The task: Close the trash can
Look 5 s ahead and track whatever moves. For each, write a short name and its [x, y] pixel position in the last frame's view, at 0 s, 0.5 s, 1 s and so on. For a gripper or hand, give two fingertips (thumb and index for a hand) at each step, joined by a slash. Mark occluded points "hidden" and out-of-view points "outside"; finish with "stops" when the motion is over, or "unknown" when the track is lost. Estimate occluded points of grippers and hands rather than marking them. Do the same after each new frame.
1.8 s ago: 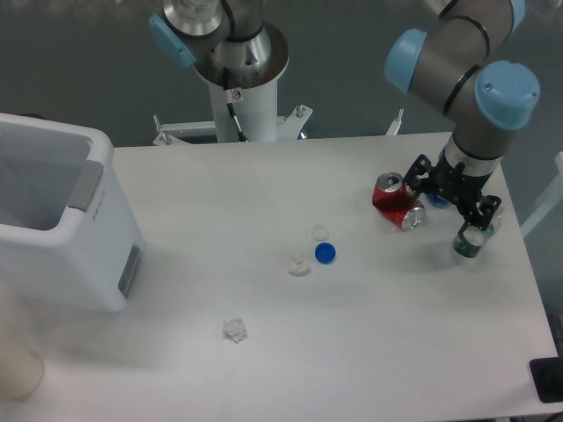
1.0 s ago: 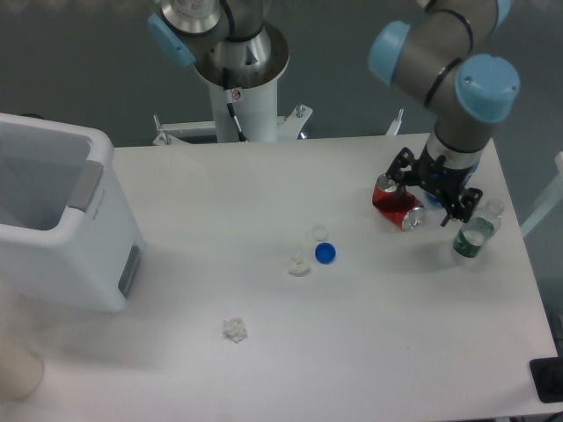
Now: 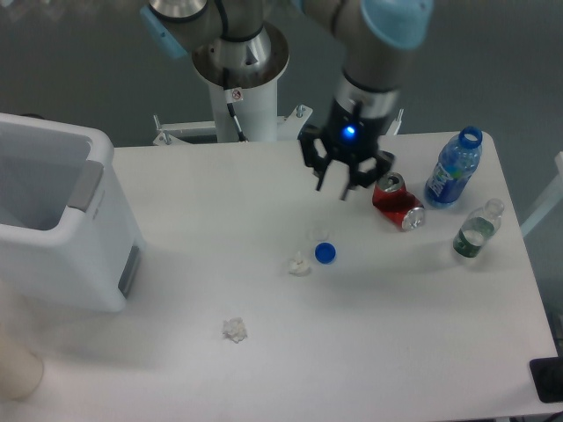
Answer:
gripper: [341, 191]/[330, 187] [240, 160]/[240, 160] [157, 134]/[157, 134] [56, 100]/[56, 100] outside outside outside outside outside outside outside

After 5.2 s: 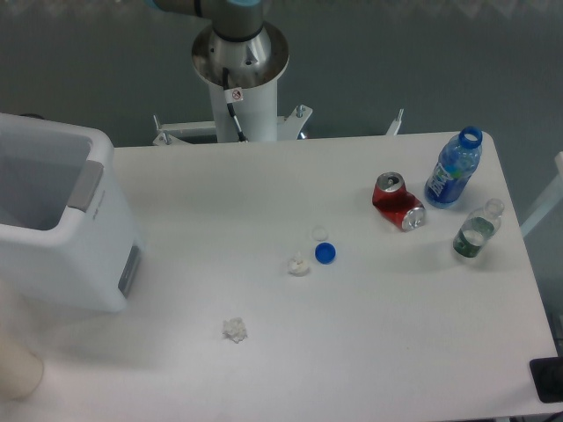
white trash can lid: hidden hidden hidden hidden hidden [5, 121] [8, 133] [13, 145] [18, 155] [22, 161] [26, 166]
gripper: outside outside outside outside outside [12, 114]/[12, 114] [27, 123]/[27, 123] [38, 131]/[38, 131] [49, 139]/[49, 139] [55, 151]/[55, 151] [60, 162]/[60, 162]

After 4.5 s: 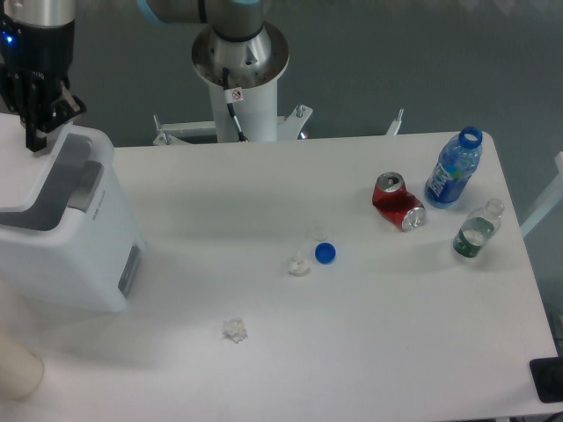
white trash can lid: [22, 161] [26, 166] [29, 170] [32, 174] stops
beige cylinder: [16, 367] [16, 367] [16, 367] [16, 367] [16, 367] [16, 367] [16, 367] [16, 366] [13, 366] [2, 363] hidden
human hand: outside outside outside outside outside outside outside [13, 397]/[0, 387] [14, 374]/[0, 363] outside [3, 295]/[0, 283]
gripper: [55, 151]/[55, 151] [60, 162]/[60, 162] [65, 171]/[65, 171] [68, 177]/[68, 177] [72, 182]/[72, 182] [73, 184]/[73, 184] [73, 179]/[73, 179] [77, 173]/[71, 170] [206, 191]/[147, 172] [336, 189]/[274, 181] [440, 212]/[384, 202]

